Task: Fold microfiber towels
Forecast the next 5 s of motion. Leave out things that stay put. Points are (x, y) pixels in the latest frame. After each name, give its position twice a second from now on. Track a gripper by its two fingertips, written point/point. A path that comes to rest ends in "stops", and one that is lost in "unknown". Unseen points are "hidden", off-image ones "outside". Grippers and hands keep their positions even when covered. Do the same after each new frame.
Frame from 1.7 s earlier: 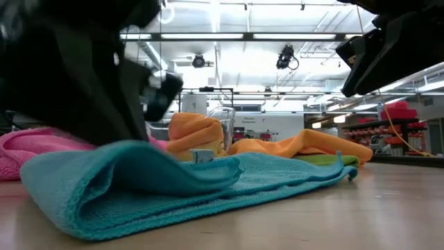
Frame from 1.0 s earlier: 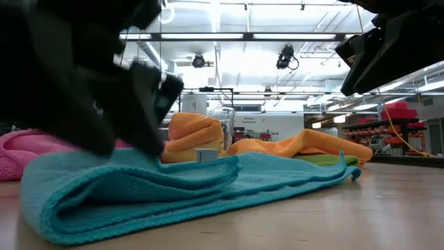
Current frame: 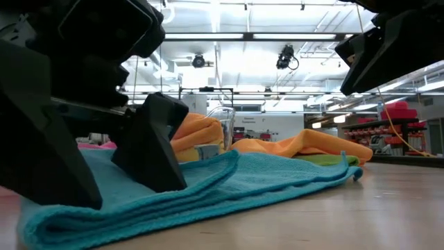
blue microfiber towel: (172, 192) (173, 191) (174, 189) (176, 188) (178, 186) (180, 185) (180, 185) (191, 183) (208, 180) (232, 176) (227, 162)
robot's left gripper: (176, 202)/(80, 224) (193, 189)/(108, 210) (204, 156)/(115, 163) (159, 158)/(93, 166) (149, 175)/(91, 181) (141, 122)/(50, 129) (116, 149)/outside (143, 149)/(71, 207) (138, 162)/(96, 200) (142, 171)/(129, 186) (121, 179)/(119, 181)

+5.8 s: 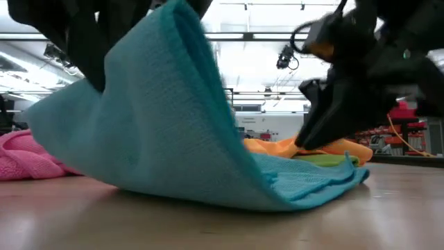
blue microfiber towel: (180, 132) (206, 142) (232, 153) (254, 165) (257, 176) (257, 177) (259, 178) (259, 178) (259, 177) (269, 178) (271, 178)
robot's left gripper: (112, 88)/(104, 88) (190, 84)/(182, 85) (245, 104)/(239, 106) (258, 146)/(254, 148) (279, 157)/(269, 165) (270, 125)/(253, 133) (269, 154)/(261, 160) (240, 157)/(233, 161) (231, 178)/(228, 182) (236, 176)/(231, 181) (259, 127)/(248, 134)
robot's right gripper: (307, 150)/(298, 147) (307, 180)/(299, 174) (308, 181)/(300, 175) (308, 181)/(300, 175) (308, 181)/(300, 176) (314, 165)/(306, 160) (328, 93)/(308, 98) (322, 125)/(301, 127) (341, 190)/(320, 187) (383, 136)/(354, 139) (370, 140)/(349, 140)

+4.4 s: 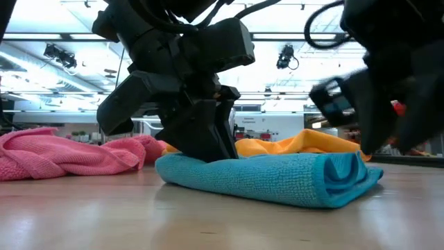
blue microfiber towel: (268, 178) (271, 178) (271, 178) (276, 178) (278, 177) (252, 172) (230, 157) (208, 141) (196, 131) (200, 129) (232, 148)
robot's left gripper: (235, 177)/(230, 183) (264, 131)/(257, 137) (241, 147)/(204, 181) (249, 159)/(222, 197) (241, 174)/(232, 189) (149, 177)/(145, 178) (53, 93)/(47, 90) (115, 106)/(109, 103) (135, 103)/(128, 99) (135, 98)/(126, 93) (196, 131)/(191, 128)
robot's right gripper: (395, 148)/(363, 151) (371, 137)/(349, 137) (366, 140)/(346, 140) (365, 138)/(344, 138) (364, 137)/(344, 138) (364, 137)/(344, 137) (347, 123)/(327, 124) (286, 170)/(274, 165) (280, 188)/(268, 181) (283, 186)/(273, 180) (290, 192)/(279, 186)

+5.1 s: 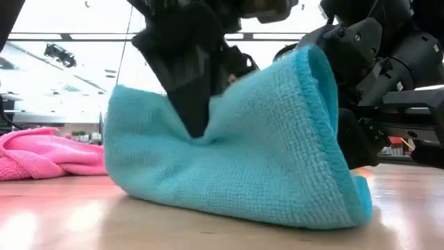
blue microfiber towel: (239, 153) (257, 153) (266, 143) (276, 138) (286, 148) (298, 159) (301, 163) (294, 166) (289, 169) (287, 168) (285, 167)
robot's left gripper: (202, 140)/(196, 138) (227, 145)/(222, 144) (227, 124)/(221, 125) (252, 113)/(246, 113) (268, 110)/(256, 114) (288, 125)/(284, 138) (287, 142)/(287, 150) (288, 143)/(288, 149) (263, 133)/(261, 137) (216, 129)/(215, 130) (242, 94)/(240, 94)
robot's right gripper: (291, 194)/(280, 187) (293, 196)/(281, 190) (293, 197)/(282, 190) (293, 197)/(282, 190) (304, 192)/(291, 186) (325, 189)/(310, 183) (362, 167)/(346, 164) (341, 101)/(320, 103) (345, 140)/(323, 138) (366, 104)/(342, 104) (342, 103)/(322, 103)

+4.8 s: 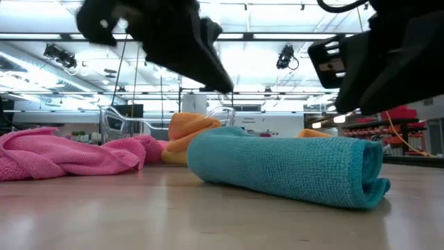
blue microfiber towel: (287, 168) (283, 165) (279, 173) (289, 170) (292, 169) (291, 168) (289, 164) (289, 163) (288, 164) (277, 163) (283, 163)
robot's left gripper: (229, 92)/(227, 93) (245, 150)/(245, 153) (241, 162)/(240, 164) (239, 163)/(239, 164) (239, 163)/(239, 164) (238, 164)/(238, 165) (238, 164)/(237, 166) (237, 164)/(237, 165) (264, 112)/(259, 119) (279, 152)/(275, 186) (268, 137)/(258, 173)
robot's right gripper: (359, 110)/(337, 109) (312, 101)/(295, 102) (310, 185)/(294, 181) (334, 149)/(315, 147) (391, 133)/(314, 121) (373, 210)/(302, 161) (353, 194)/(311, 148) (364, 197)/(325, 162) (349, 185)/(321, 162) (323, 179)/(305, 162) (322, 175)/(302, 159)

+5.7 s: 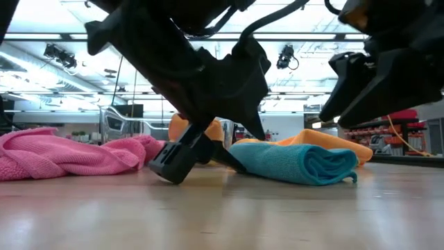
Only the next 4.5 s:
blue microfiber towel: (291, 163) (293, 163) (290, 156) (275, 123) (259, 90) (245, 76) (233, 88) (221, 100) (214, 107) (214, 106)
robot's left gripper: (259, 146)/(239, 176) (263, 157)/(241, 182) (274, 153)/(256, 177) (281, 161)/(272, 175) (257, 112)/(255, 114) (237, 71)/(235, 73) (225, 90)/(223, 91) (199, 119)/(198, 120) (206, 102)/(204, 103) (204, 112)/(203, 113)
robot's right gripper: (339, 125)/(321, 120) (333, 168)/(323, 160) (314, 174)/(305, 169) (314, 173)/(305, 168) (334, 136)/(325, 134) (332, 131)/(324, 128) (339, 129)/(328, 127) (340, 128)/(330, 124) (333, 130)/(324, 123) (314, 118)/(308, 109)

